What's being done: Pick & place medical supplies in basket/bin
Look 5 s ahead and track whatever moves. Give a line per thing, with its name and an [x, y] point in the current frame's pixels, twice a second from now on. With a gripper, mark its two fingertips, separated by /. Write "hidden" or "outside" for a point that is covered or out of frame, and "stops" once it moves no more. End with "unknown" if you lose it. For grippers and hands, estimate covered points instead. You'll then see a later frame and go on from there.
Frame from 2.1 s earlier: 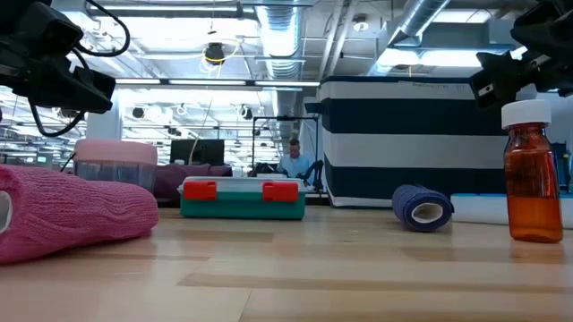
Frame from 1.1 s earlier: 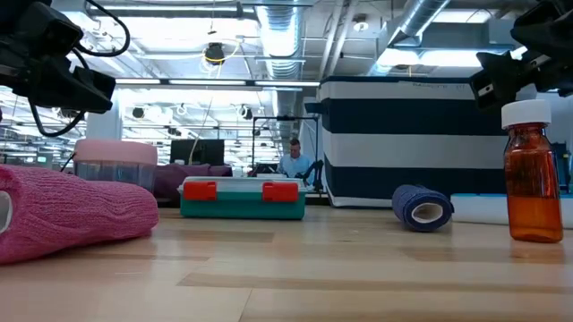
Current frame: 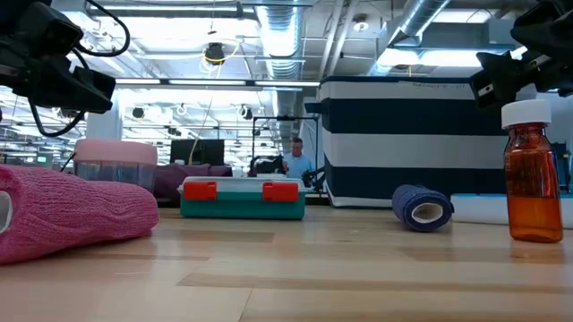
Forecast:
robot's left gripper: [110, 103]/[110, 103] [110, 103]/[110, 103] [110, 104]/[110, 104] [110, 103]/[110, 103] [110, 104]/[110, 104] [110, 104]/[110, 104] [110, 104]/[110, 104] [110, 104]/[110, 104] [110, 104]/[110, 104] [111, 104]/[111, 104] [134, 101]/[134, 101]
robot's right gripper: [512, 35]/[480, 56] [512, 35]/[480, 56] [512, 35]/[480, 56] [512, 35]/[480, 56] [512, 35]/[480, 56] [512, 35]/[480, 56] [512, 35]/[480, 56] [512, 35]/[480, 56] [512, 36]/[480, 55] [512, 35]/[480, 54] [514, 11]/[481, 33]

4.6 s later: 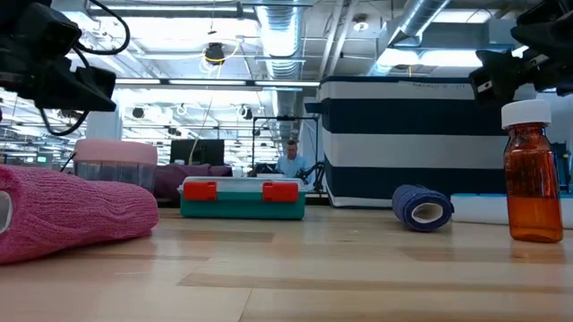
amber bottle with white cap: [532, 171] [532, 171] [532, 171] [532, 171] [532, 171] [532, 171] [532, 171] [532, 170] [533, 170] [525, 182] [512, 203]
robot's left gripper: [115, 106]/[115, 106] [138, 94]/[138, 94] [130, 55]/[130, 55] [136, 22]/[136, 22] outside [147, 34]/[147, 34] [149, 45]/[149, 45] [149, 54]/[149, 54] [149, 54]/[149, 54] stops
robot's right gripper: [513, 30]/[480, 50] [514, 10]/[481, 34] [479, 25]/[458, 42] outside/[458, 4] outside [395, 67]/[375, 72] [417, 88]/[396, 94] [503, 40]/[473, 63] [564, 59]/[512, 85] [559, 98]/[512, 113] [558, 98]/[510, 114]

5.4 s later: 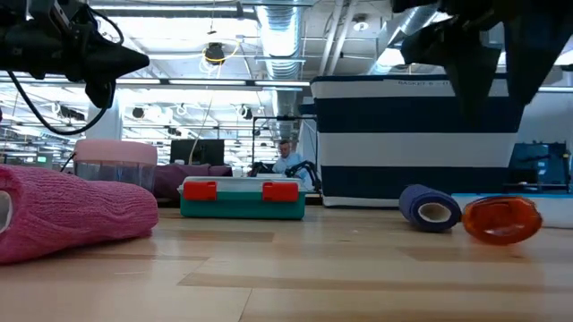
robot's left gripper: [149, 60]/[149, 60] [148, 69]/[148, 69] [143, 87]/[143, 87] [142, 93]/[142, 93] stops
robot's right gripper: [526, 102]/[477, 117] [540, 87]/[456, 106] outside/[496, 147] [571, 142]/[485, 147] outside/[530, 153] outside/[523, 152] [571, 143]/[487, 141] outside/[494, 145] [509, 138]/[436, 139] outside/[476, 148] [566, 159]/[459, 150]

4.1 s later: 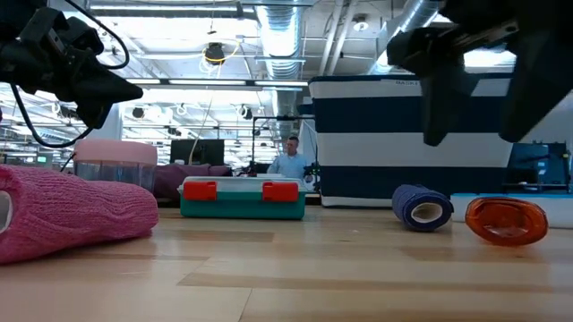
amber bottle with white cap: [506, 221] [506, 221] [506, 221] [504, 221] [500, 221] [496, 221] [455, 164] [383, 68] hidden [390, 34] hidden
blue bandage roll: [422, 207] [422, 207] [422, 207] [417, 207] [409, 206] [402, 206] [407, 206] stops
robot's right gripper: [505, 135]/[432, 140] outside/[495, 148] [566, 169]/[460, 161] [550, 209]/[452, 197] [560, 229]/[457, 215] [546, 229]/[460, 217] [494, 227]/[455, 220] [384, 85]/[363, 85] outside [374, 31]/[383, 28] [364, 115]/[372, 109]

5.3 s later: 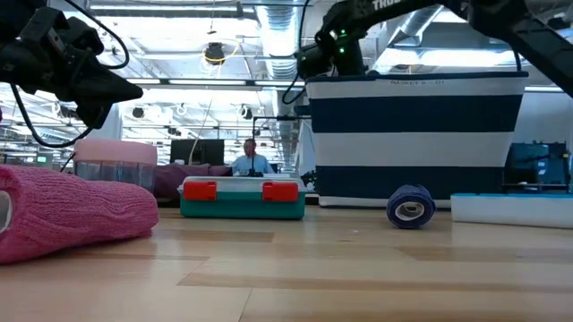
blue bandage roll: [411, 207] [411, 207] [411, 207] [411, 207] [411, 207] [411, 207] [411, 207] [411, 207] [411, 207] [411, 207] [394, 194]
robot's right gripper: [364, 134]/[370, 127] [388, 83]/[397, 81] [405, 135]/[412, 131] [406, 157]/[416, 153] [410, 153]/[421, 148] [387, 60]/[399, 60] outside/[388, 3] [447, 91]/[439, 86] [430, 130]/[412, 119] [433, 151]/[398, 142] [417, 220]/[383, 203]

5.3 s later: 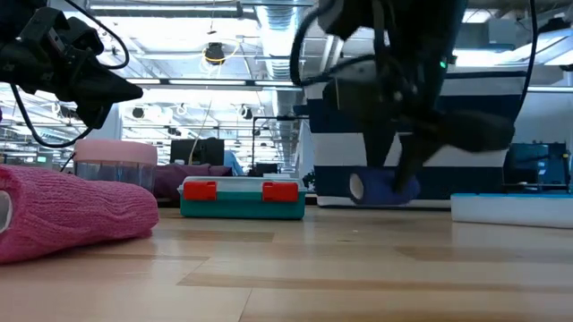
blue bandage roll: [384, 187] [377, 58] [401, 60] hidden hidden hidden hidden hidden hidden hidden hidden
robot's left gripper: [142, 95]/[142, 95] [142, 95]/[142, 95] [142, 95]/[142, 95] [142, 95]/[142, 95] [142, 95]/[142, 95] [149, 33]/[149, 33] outside outside outside [109, 89]/[108, 86] [129, 179]/[129, 169]
robot's right gripper: [393, 186]/[374, 175] [383, 58]/[378, 54] [406, 41]/[410, 40] [385, 112]/[389, 111] [379, 136]/[389, 133] [375, 27]/[384, 30] outside outside [454, 5]/[445, 19] [430, 75]/[424, 79] [437, 74]/[430, 79]

